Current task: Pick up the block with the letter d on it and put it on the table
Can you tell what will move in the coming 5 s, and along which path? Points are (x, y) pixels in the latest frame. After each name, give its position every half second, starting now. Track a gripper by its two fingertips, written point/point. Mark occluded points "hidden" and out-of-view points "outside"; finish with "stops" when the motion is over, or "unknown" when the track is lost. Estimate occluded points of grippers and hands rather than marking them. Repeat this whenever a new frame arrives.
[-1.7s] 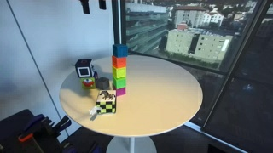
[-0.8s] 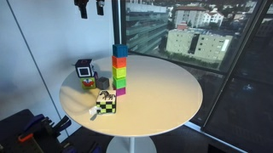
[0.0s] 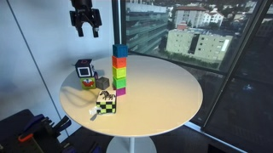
gripper: (96, 38)/(82, 37) (93, 48)/(79, 46) (92, 48)/(79, 46) (93, 49)/(78, 48) (92, 52)/(75, 51) (91, 56)/(73, 55) (92, 59)/(74, 59) (90, 59)/(73, 60) (90, 61)/(73, 61) (91, 62)/(75, 63) (91, 64)/(74, 65)

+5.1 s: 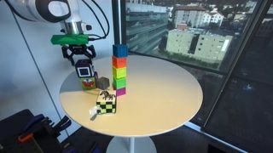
black and white patterned fabric block: (85, 68) (86, 69) (90, 67) (93, 65) (94, 64) (96, 64) (104, 69) (107, 70) stops
gripper: (91, 65)/(74, 65) (89, 66)/(80, 67) (89, 65)/(86, 64) (93, 63)/(90, 63) (96, 62)/(94, 61) (100, 61)/(92, 60) (103, 60)/(90, 58) (101, 62)/(88, 60) (98, 63)/(85, 61) (94, 58)/(81, 56) (92, 51)/(79, 49)

